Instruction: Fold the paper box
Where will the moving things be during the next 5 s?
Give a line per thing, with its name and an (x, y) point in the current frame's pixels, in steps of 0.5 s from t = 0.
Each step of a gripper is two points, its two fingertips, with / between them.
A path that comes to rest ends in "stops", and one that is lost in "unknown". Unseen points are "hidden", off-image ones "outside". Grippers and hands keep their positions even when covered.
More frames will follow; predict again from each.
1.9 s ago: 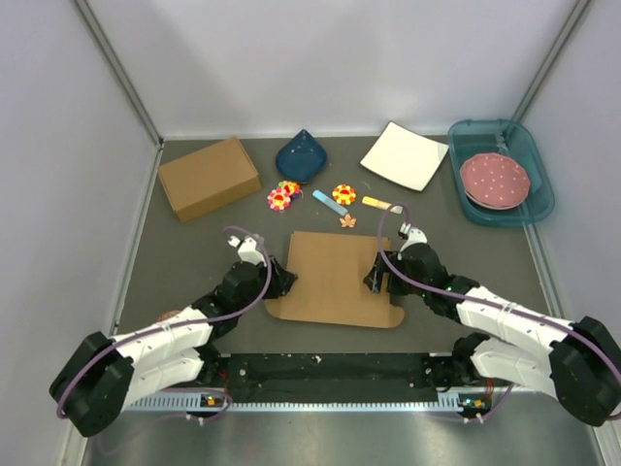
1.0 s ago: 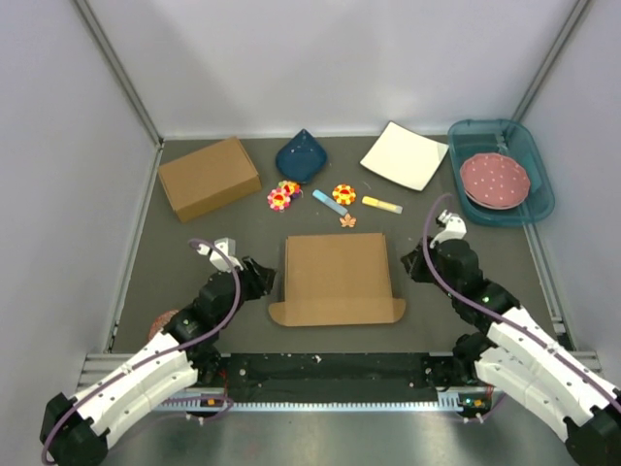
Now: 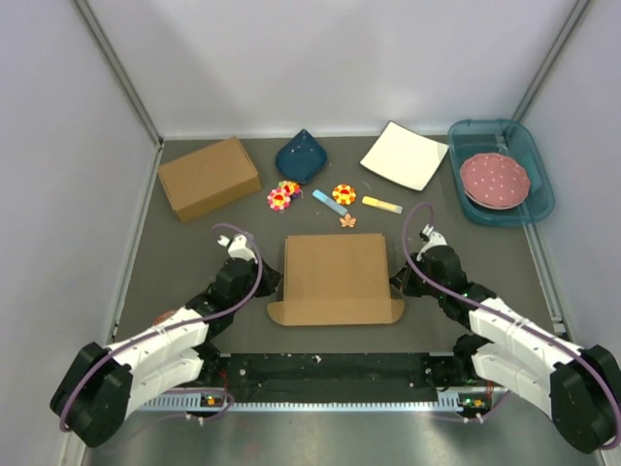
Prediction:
robot's left gripper: (282, 274)/(282, 274) (277, 282)/(277, 282) (283, 290)/(283, 290) (285, 287)/(285, 287) (286, 283)/(286, 283) (282, 264)/(282, 264) (282, 264)/(282, 264) (265, 271)/(265, 271) (219, 261)/(233, 255) (217, 253)/(238, 249) (235, 253)/(255, 252)
robot's right gripper: (391, 279)/(391, 279) (391, 279)/(391, 279) (393, 285)/(393, 285) (393, 287)/(393, 287) (399, 273)/(399, 273) (402, 262)/(402, 262) (398, 277)/(398, 277) (402, 276)/(402, 276) (424, 249)/(444, 249) (410, 271)/(430, 263) (400, 275)/(415, 268)

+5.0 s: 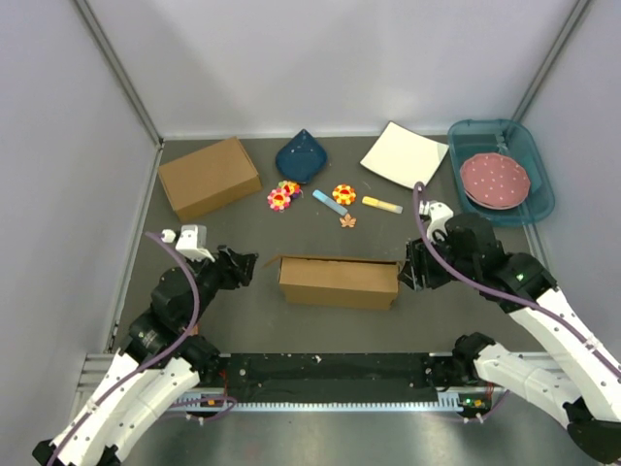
brown cardboard box with flaps: (340, 282) (340, 282) (341, 282) (342, 282) (342, 282) (342, 281) (342, 276) (343, 273) stops
robot's left gripper: (236, 252)/(256, 252) (244, 253)/(263, 254) (250, 256)/(268, 258) (238, 253)/(255, 253) (285, 254)/(288, 257) (324, 291)/(325, 292) (324, 277)/(325, 277) (317, 266)/(321, 268) (315, 261)/(317, 262) stops

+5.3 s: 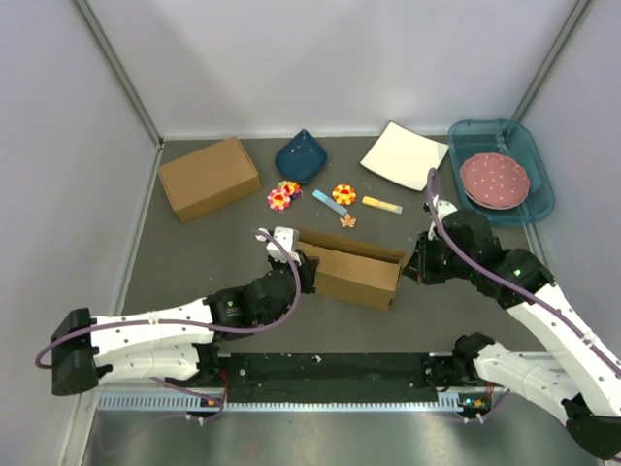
brown cardboard box with flaps: (345, 270) (345, 269) (345, 269) (345, 270) (345, 271) (345, 274) (345, 279) stops
robot's left gripper: (317, 259)/(317, 259) (317, 258)/(317, 258) (317, 258)/(317, 258) (317, 258)/(317, 258) (317, 258)/(317, 258) (316, 258)/(317, 258) (306, 264)/(311, 265) (282, 254)/(293, 257) (247, 249)/(262, 250) (239, 259)/(254, 259) (240, 261)/(257, 262)
robot's right gripper: (403, 271)/(403, 271) (402, 272)/(402, 272) (401, 270)/(401, 270) (398, 272)/(398, 272) (397, 273)/(397, 273) (401, 275)/(401, 275) (404, 275)/(404, 275) (407, 276)/(408, 276) (413, 276)/(421, 275) (384, 272)/(384, 272) (365, 272)/(365, 272)

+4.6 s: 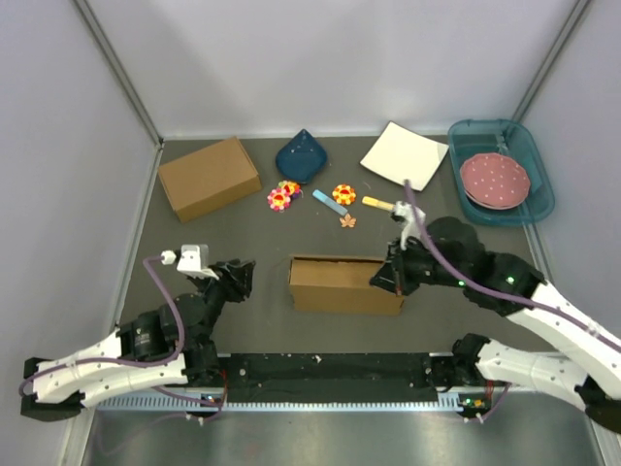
robot's left gripper: (238, 259)/(253, 260) (243, 263)/(260, 264) (245, 260)/(266, 262) (257, 263)/(280, 270) (268, 263)/(286, 271) (278, 265)/(279, 265) (281, 264)/(281, 264) (286, 266)/(286, 266) stops

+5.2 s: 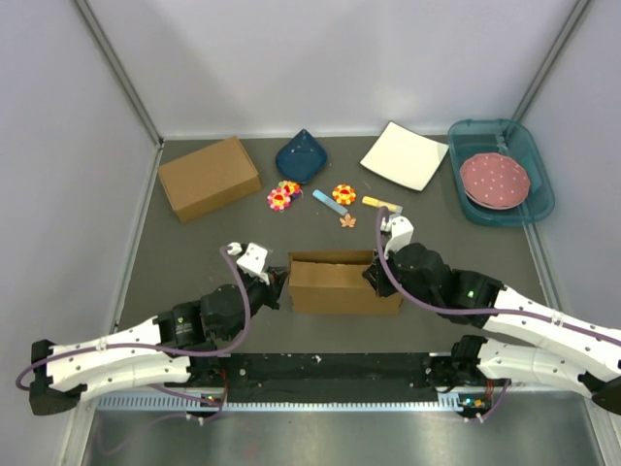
robot's right gripper: (364, 272)/(364, 272) (365, 273)/(365, 273) (392, 262)/(404, 257) (417, 278)/(431, 274) (416, 272)/(431, 269) (417, 265)/(429, 263) (414, 262)/(429, 259) (416, 262)/(416, 262) (412, 265)/(412, 265) (411, 271)/(411, 271) (412, 277)/(412, 277)

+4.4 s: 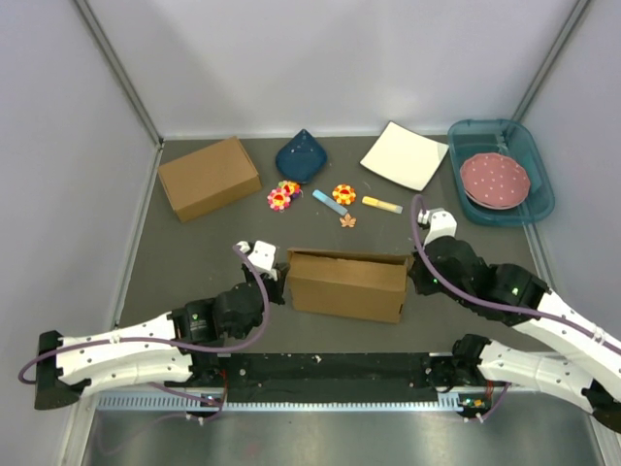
robot's left gripper: (288, 266)/(288, 266) (289, 268)/(289, 268) (282, 272)/(283, 272) (269, 268)/(277, 271) (275, 255)/(285, 258) (284, 241)/(296, 244) (290, 252)/(293, 253) (284, 256)/(289, 257) (295, 259)/(299, 261) (335, 285)/(339, 288) (335, 273)/(339, 276)

